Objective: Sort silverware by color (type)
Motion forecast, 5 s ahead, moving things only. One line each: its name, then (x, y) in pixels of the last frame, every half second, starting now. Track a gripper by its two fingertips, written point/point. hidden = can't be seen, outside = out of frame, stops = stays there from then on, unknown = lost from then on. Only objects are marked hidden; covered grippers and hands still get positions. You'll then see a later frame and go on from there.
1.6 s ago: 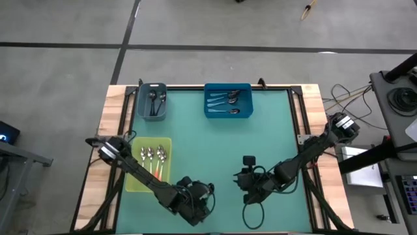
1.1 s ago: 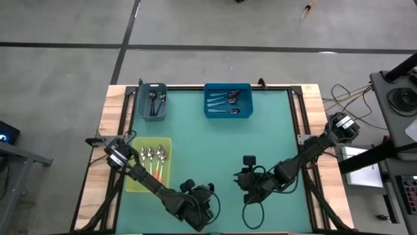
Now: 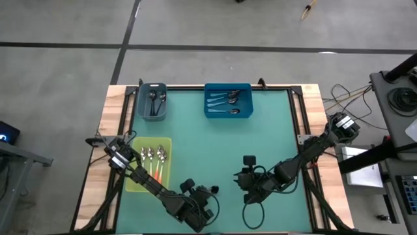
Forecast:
black spoon: (207, 195) (205, 191) (194, 168) (181, 144) (168, 120) (161, 105) hidden hidden (153, 101) stops
robot's left gripper: (208, 194)/(208, 194) (206, 189)/(206, 189) (195, 168)/(195, 168) (185, 142)/(185, 142) (167, 120)/(167, 120) (161, 98)/(161, 98) (157, 86)/(157, 86) (153, 87)/(153, 87) (151, 90)/(151, 90) (152, 94)/(152, 94) (151, 96)/(152, 96)
robot's right gripper: (234, 180)/(234, 176) (234, 180)/(234, 176) (234, 180)/(234, 176) (232, 175)/(232, 171) (227, 161)/(227, 158) (222, 146)/(222, 144) (226, 126)/(226, 124) (234, 119)/(234, 117) stops

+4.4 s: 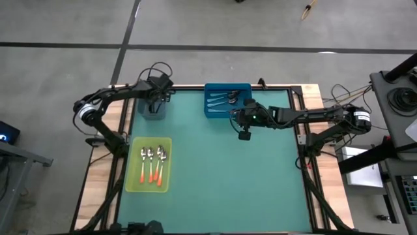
robot's left gripper: (152, 93)/(152, 93) (151, 96)/(151, 96) (150, 97)/(152, 97) (155, 97)/(157, 98) (165, 106)/(166, 107) (169, 118)/(170, 119) (168, 124)/(168, 125) (165, 129)/(165, 131) (163, 132)/(163, 133) (166, 135)/(166, 137) (166, 136)/(166, 138)
robot's right gripper: (233, 119)/(233, 117) (233, 119)/(233, 117) (233, 119)/(233, 117) (233, 119)/(233, 117) (227, 124)/(227, 122) (230, 122)/(230, 121) (242, 121)/(242, 120) (250, 120)/(251, 118) (256, 116)/(257, 114) (256, 118)/(256, 116) (256, 122)/(256, 120)

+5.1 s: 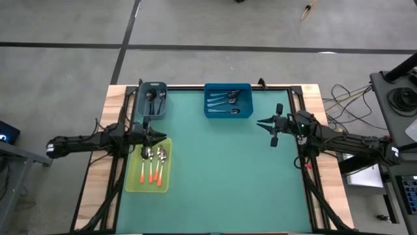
robot's right gripper: (256, 123)/(257, 122) (256, 132)/(256, 130) (257, 123)/(258, 122) (259, 124)/(260, 123) (263, 126)/(263, 125) (262, 132)/(263, 130) (262, 136)/(262, 134) stops

